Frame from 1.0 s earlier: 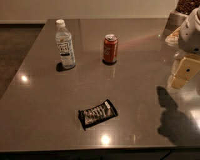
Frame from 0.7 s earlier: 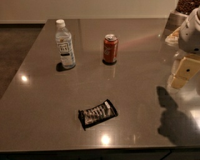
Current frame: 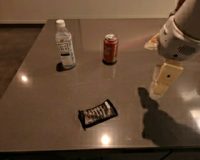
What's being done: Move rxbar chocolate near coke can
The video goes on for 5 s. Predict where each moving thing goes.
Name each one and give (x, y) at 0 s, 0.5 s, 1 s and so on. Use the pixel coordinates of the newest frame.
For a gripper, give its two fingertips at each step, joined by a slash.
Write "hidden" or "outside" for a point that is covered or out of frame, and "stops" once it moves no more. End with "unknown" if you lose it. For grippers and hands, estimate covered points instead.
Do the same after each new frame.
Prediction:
black chocolate RXBAR: (98, 114) (98, 114) (98, 114) (98, 114) (98, 114) (98, 114) (98, 114) (97, 112) (97, 112) (111, 95) (120, 82)
robot gripper with beige fingers: (154, 97)/(145, 47) (134, 108)/(125, 57) (120, 120)/(109, 68) (110, 130)/(98, 77) (105, 136)/(91, 83) (102, 138)/(87, 90) (98, 133)/(88, 98) (95, 122)/(89, 102) (94, 119)/(90, 104) (107, 100)/(104, 90) (116, 85)/(114, 78)

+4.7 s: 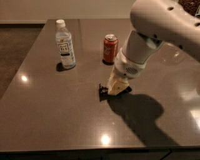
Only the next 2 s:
black chocolate RXBAR: (115, 90) (122, 78) (130, 66) (131, 65) (130, 68)
robot gripper with beige fingers: (111, 94)/(108, 86) (118, 80)/(117, 74) (126, 67)/(125, 62) (127, 66)/(126, 60) (125, 69)/(125, 60)

